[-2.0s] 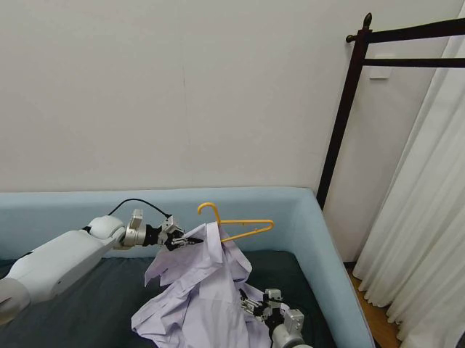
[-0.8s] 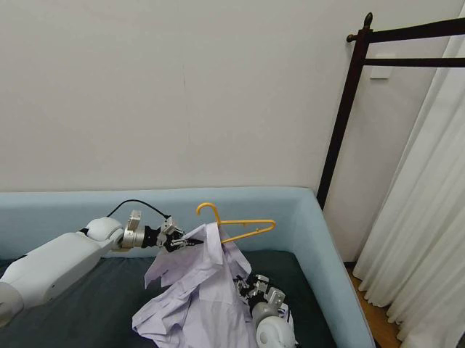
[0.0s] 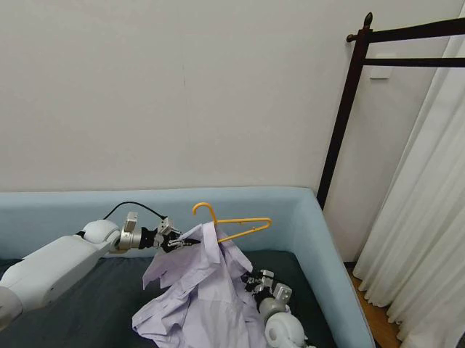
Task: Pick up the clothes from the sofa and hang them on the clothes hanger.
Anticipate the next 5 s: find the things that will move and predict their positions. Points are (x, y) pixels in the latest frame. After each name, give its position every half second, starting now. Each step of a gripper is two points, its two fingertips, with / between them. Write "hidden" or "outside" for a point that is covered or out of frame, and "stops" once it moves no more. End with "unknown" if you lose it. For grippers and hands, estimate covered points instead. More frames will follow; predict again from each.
lavender shirt: (208, 299) (214, 295) (221, 287) (224, 281) (224, 272) (226, 248) (241, 208) (251, 204) (249, 206) (248, 209) (248, 213)
orange plastic hanger: (217, 230) (217, 230) (212, 233) (211, 232) (222, 214) (230, 187) (239, 151) (248, 148) (244, 149) (248, 155) (254, 163)
robot's left gripper: (197, 241)/(197, 241) (197, 240)/(198, 240) (192, 243)/(192, 243) (189, 242)/(189, 242) (204, 225)/(204, 225) (212, 194)/(213, 194) (213, 161)/(213, 161) (223, 159)/(223, 160) (222, 163)/(222, 164) (219, 162)/(219, 162) (229, 171)/(229, 171)
robot's right gripper: (250, 272)/(250, 272) (268, 253)/(268, 253) (282, 224)/(282, 224) (289, 204)/(288, 204) (265, 201)/(265, 201) (266, 193)/(265, 193) (276, 179)/(276, 179) (261, 194)/(261, 194) (256, 208)/(256, 209) (288, 188)/(270, 198) (296, 169)/(268, 178)

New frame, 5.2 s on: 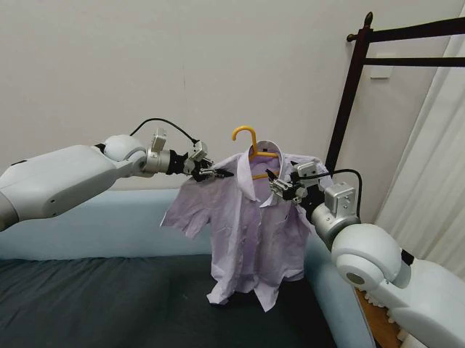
lavender shirt: (248, 215) (248, 215) (251, 216) (251, 216) (257, 221) (264, 228) (263, 233) (264, 235) (264, 234) (269, 226) (283, 222)
orange plastic hanger: (256, 165) (256, 166) (260, 170) (256, 166) (258, 173) (262, 182) (263, 190) (263, 194) (263, 192) (269, 176) (285, 164)
robot's left gripper: (230, 174)/(230, 174) (230, 175)/(230, 175) (233, 178)/(233, 178) (232, 175)/(232, 175) (229, 172)/(230, 172) (235, 189)/(235, 190) (237, 194)/(237, 194) (236, 198)/(236, 198) (235, 197)/(235, 199) (231, 162)/(232, 178) (221, 152)/(237, 176)
robot's right gripper: (291, 164)/(270, 170) (283, 171)/(280, 171) (282, 162)/(282, 162) (282, 176)/(276, 179) (323, 144)/(303, 160) (311, 166)/(296, 192) (292, 178)/(281, 202) (281, 187)/(276, 198) (277, 195)/(277, 196) (281, 181)/(280, 182) (300, 174)/(299, 174)

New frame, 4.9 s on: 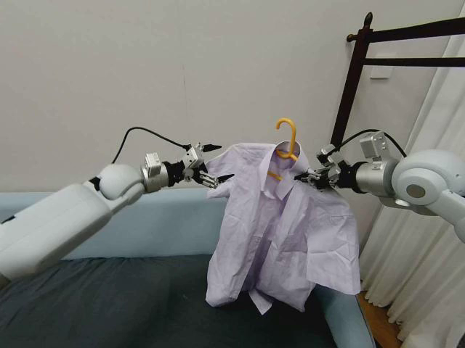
lavender shirt: (282, 224) (289, 216) (286, 220) (282, 221) (283, 222) (291, 221) (310, 225) (324, 222) (332, 213) (337, 200) (344, 181)
orange plastic hanger: (284, 165) (289, 159) (279, 164) (277, 167) (278, 166) (292, 164) (321, 163) (341, 157) (354, 144) (362, 122) (374, 98)
robot's left gripper: (219, 149)/(231, 175) (236, 168)/(261, 184) (248, 173)/(265, 181) (257, 180)/(260, 182) (259, 182)/(259, 182) (242, 174)/(253, 179) (195, 213)/(221, 219) (144, 255)/(174, 253) (137, 266)/(168, 262) (134, 272)/(165, 269) (134, 279)/(165, 276)
robot's right gripper: (297, 175)/(296, 175) (301, 169)/(300, 169) (292, 174)/(291, 174) (289, 176)/(288, 176) (290, 175)/(290, 175) (294, 172)/(293, 172) (328, 175)/(327, 175) (351, 169)/(350, 169) (362, 154)/(361, 154) (370, 133)/(369, 133) (385, 99)/(385, 99)

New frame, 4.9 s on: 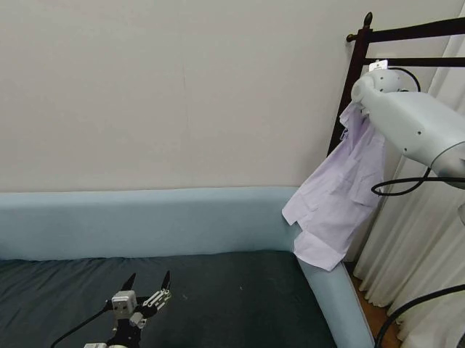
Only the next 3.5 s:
lavender shirt: (344, 183) (347, 173) (350, 173) (354, 174) (354, 175) (351, 177) (348, 160) (353, 151)
orange plastic hanger: (373, 101) (377, 87) (386, 88) (394, 89) (395, 89) (392, 89) (382, 92) (379, 92)
robot's left gripper: (135, 277)/(167, 274) (128, 274)/(160, 271) (128, 274)/(161, 272) (131, 271)/(164, 270) (130, 269)/(163, 267) (128, 271)/(161, 268) (128, 274)/(162, 272) (137, 276)/(171, 274)
robot's right gripper: (382, 107)/(381, 107) (378, 98)/(377, 98) (393, 96)/(392, 96) (399, 98)/(399, 98) (392, 102)/(392, 102) (387, 98)/(372, 99) (368, 84)/(337, 88) (381, 149)/(348, 153)

